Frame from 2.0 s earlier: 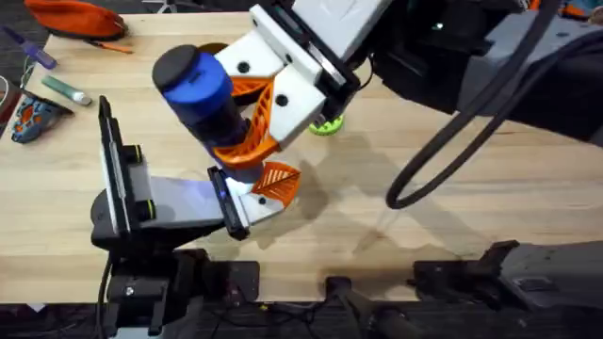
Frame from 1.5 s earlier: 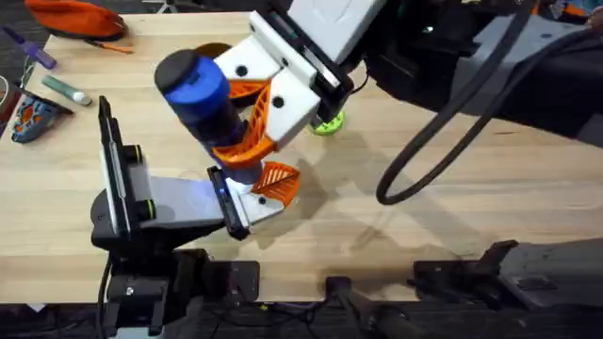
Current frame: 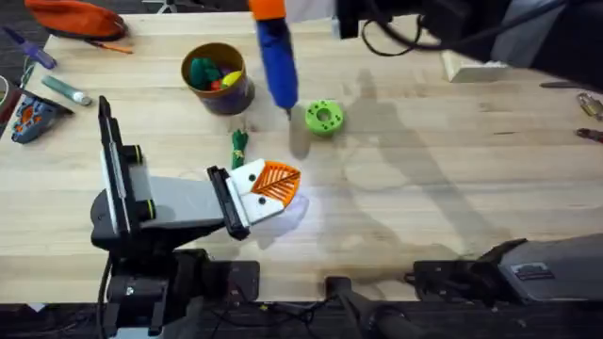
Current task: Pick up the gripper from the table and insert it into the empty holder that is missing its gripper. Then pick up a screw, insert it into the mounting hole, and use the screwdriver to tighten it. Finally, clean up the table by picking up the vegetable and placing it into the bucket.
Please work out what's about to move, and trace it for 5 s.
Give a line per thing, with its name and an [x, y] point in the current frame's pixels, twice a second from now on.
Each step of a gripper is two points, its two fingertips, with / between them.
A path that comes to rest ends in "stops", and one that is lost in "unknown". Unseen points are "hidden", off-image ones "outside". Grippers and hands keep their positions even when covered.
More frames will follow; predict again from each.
blue electric screwdriver: [274, 45] [367, 37] [428, 46] [431, 71] [421, 100] [416, 110] stops
left gripper: [300, 170]/[301, 173] [300, 170]/[301, 173] [300, 170]/[301, 173] [300, 170]/[301, 173] [300, 170]/[301, 173] [298, 168]/[302, 176] [293, 159]/[307, 187] [288, 150]/[313, 198] [287, 147]/[314, 200] [285, 142]/[313, 197] [285, 142]/[313, 197]
right gripper: [257, 18]/[271, 11] [343, 17]/[362, 10] [402, 52]/[419, 24] [409, 84]/[417, 54] [405, 113]/[405, 87] [404, 116]/[392, 87] [391, 71]/[381, 50] [378, 26]/[370, 12] outside outside [465, 77]/[465, 60]

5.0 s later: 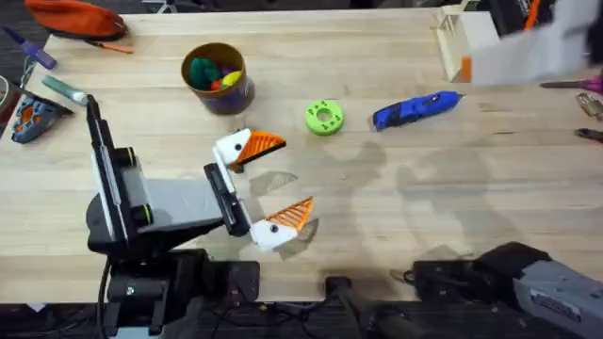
green toy vegetable bundle: [239, 151] [239, 151] [239, 151] [239, 151] [239, 151] [239, 151] [239, 151] [239, 151] [239, 151] [236, 157] [204, 81]
left gripper: [285, 142]/[313, 197] [285, 142]/[313, 197] [281, 138]/[311, 190] [274, 131]/[307, 179] [261, 138]/[279, 171] [248, 144]/[251, 163] [245, 138]/[215, 138] [260, 149]/[213, 149] [257, 154]/[222, 154] [239, 161]/[231, 159] [209, 82]/[200, 80]
right gripper: [465, 77]/[465, 60] [438, 135]/[438, 121] [424, 158]/[423, 147] [418, 158]/[417, 148] stops

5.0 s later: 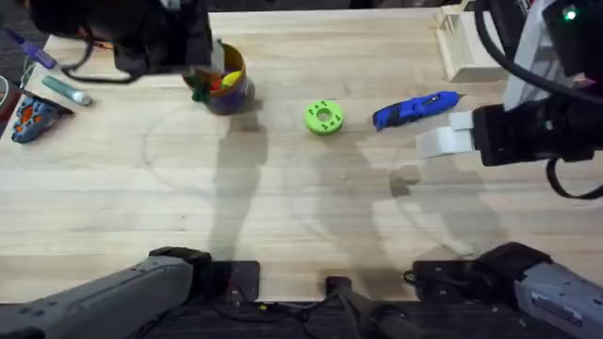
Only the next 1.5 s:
green toy vegetable bundle: [204, 81] [214, 63] [217, 65] [216, 73]
left gripper: [209, 82]/[200, 80] [220, 62]/[210, 61] [222, 65]/[213, 64] [251, 62]/[193, 67]

